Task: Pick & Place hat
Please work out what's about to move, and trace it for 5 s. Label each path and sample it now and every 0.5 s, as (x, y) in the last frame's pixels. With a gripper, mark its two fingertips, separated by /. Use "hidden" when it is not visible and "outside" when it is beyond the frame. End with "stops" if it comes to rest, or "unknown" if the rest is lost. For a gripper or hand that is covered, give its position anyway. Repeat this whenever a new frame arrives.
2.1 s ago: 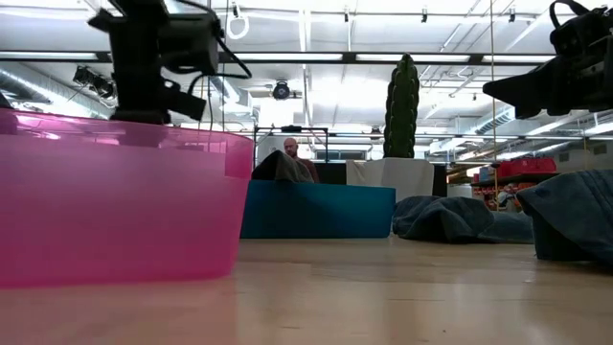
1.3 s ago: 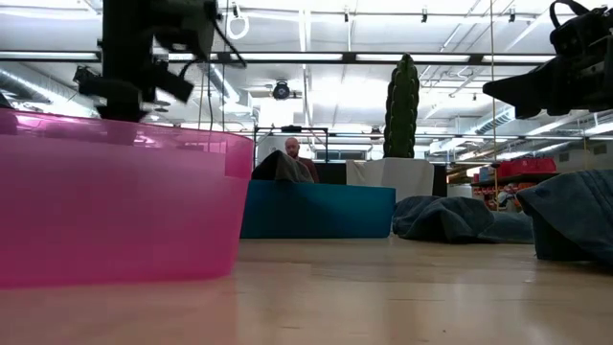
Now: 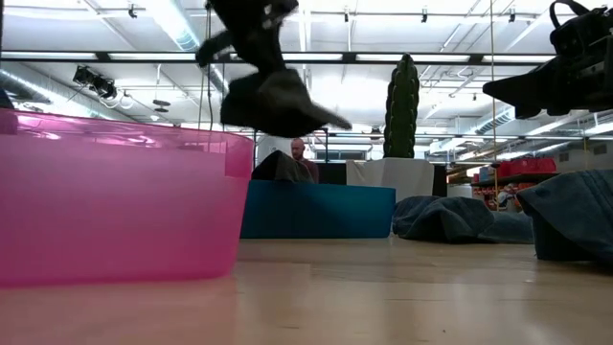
gray cloth: (278, 104) (290, 167) (290, 172) (290, 174) (289, 170) (289, 170) (290, 173) (290, 177) stops
robot's left gripper: (284, 74)/(283, 74) (301, 147)/(300, 147) (296, 180)/(295, 180) (297, 170)/(287, 177) (305, 123)/(290, 141) (318, 105)/(316, 107) (304, 129)/(304, 129) (279, 194)/(279, 194) (294, 180)/(294, 180) (315, 137)/(315, 137) (305, 116)/(306, 115)

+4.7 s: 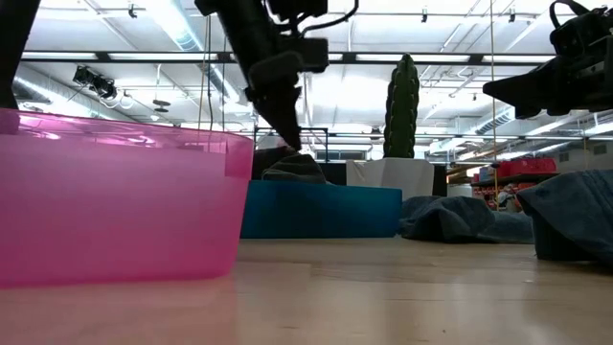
robot's left gripper: (300, 144)/(300, 144) (314, 58)/(314, 57) (253, 23)/(253, 21) (193, 18)/(192, 16) outside outside (140, 41)/(137, 39) (142, 66)/(140, 65) stops
robot's right gripper: (482, 83)/(482, 83) (482, 83)/(482, 84) (482, 83)/(482, 84) (482, 83)/(482, 84) (482, 83)/(482, 84) (482, 83)/(482, 84) (482, 83)/(482, 84) (482, 83)/(482, 84) (482, 83)/(482, 83) (493, 19)/(492, 19) outside

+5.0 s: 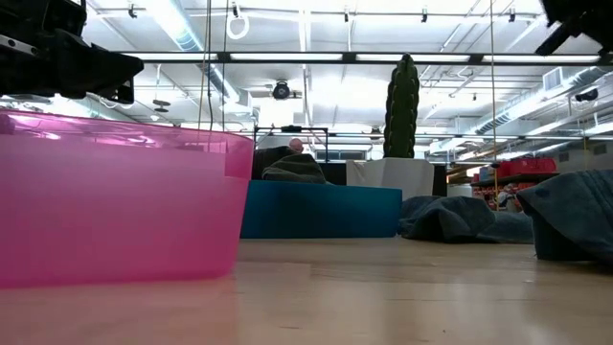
blue cloth: (578, 217) (578, 217) (578, 217) (578, 217) (578, 217) (577, 217) (576, 217) (575, 218) (573, 218) (551, 157) (388, 51)

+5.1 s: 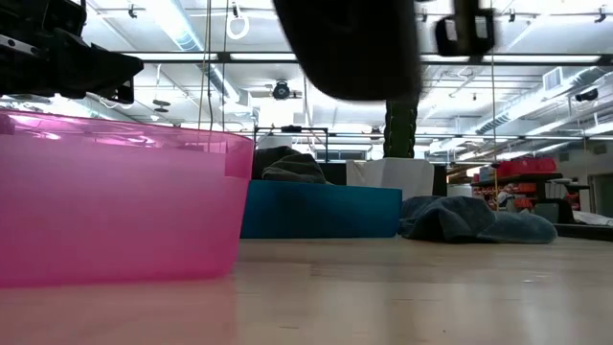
blue cloth: (351, 29) (279, 13) (229, 41) (179, 69) (114, 113) (62, 152) stops
blue cloth: (468, 220) (468, 220) (468, 220) (468, 220) (468, 220) (468, 220) (468, 220) (470, 221) (471, 221) (478, 222) (445, 175)
robot's right gripper: outside outside outside (197, 48)/(197, 48) (190, 44)/(198, 60) (193, 13)/(213, 59) (385, 86)/(397, 93) (460, 147)/(477, 143) (445, 188)/(469, 190) (470, 208)/(483, 207) (477, 187)/(478, 187)

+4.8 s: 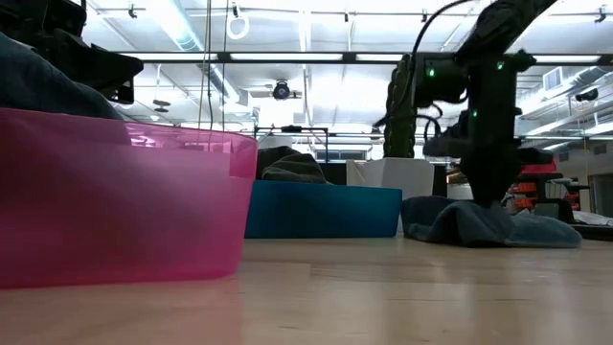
gray cloth: (292, 177) (271, 177) (262, 176) (262, 176) (262, 176) (262, 176) (262, 176) (262, 176) (262, 176) hidden hidden
blue plastic bin: (315, 210) (297, 210) (289, 210) (289, 210) (289, 210) (289, 210) (289, 210) (289, 210) (289, 210) (289, 210) hidden
translucent pink plastic bin: (118, 199) (118, 199) (118, 199) (118, 199) (128, 199) (134, 199) (134, 199) (134, 199) (135, 200) (159, 202) (244, 204)
blue cloth: (62, 149) (62, 149) (62, 149) (62, 149) (69, 149) (73, 149) (73, 149) (73, 149) (74, 149) (107, 160) (236, 169)
blue cloth: (485, 223) (386, 103) (293, 40) (195, 55) (139, 86) (118, 95) (114, 98) (110, 101) (99, 120) (142, 141) (257, 146)
robot's right gripper: (481, 207)/(483, 207) (409, 109)/(409, 109) (321, 14)/(321, 15) (228, 4)/(228, 4) (204, 91)/(204, 91) (169, 63)/(181, 79) outside/(152, 31) (134, 12)/(135, 14) (99, 145)/(100, 145) (153, 194)/(153, 194) (309, 166)/(309, 166)

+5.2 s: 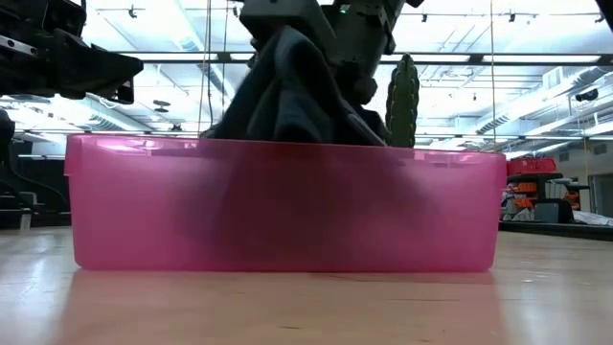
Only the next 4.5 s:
translucent pink plastic bin: (284, 205) (284, 205) (293, 205) (294, 205) (298, 205) (298, 205) (312, 206) (319, 206) (323, 206) (325, 206)
blue cloth: (297, 172) (292, 175) (302, 172) (302, 172) (302, 172) (302, 172) (309, 202) (315, 209) (319, 209) (321, 209)
blue cloth: (308, 147) (305, 158) (308, 149) (310, 148) (314, 146) (314, 146) (326, 190) (332, 201) stops
robot's right gripper: (298, 167)/(298, 167) (288, 203)/(288, 203) (287, 126)/(287, 126) (259, 139)/(259, 139) (263, 178)/(263, 178) (290, 72)/(290, 72) (305, 149)/(305, 149) (309, 192)/(309, 192) (306, 68)/(306, 72) outside

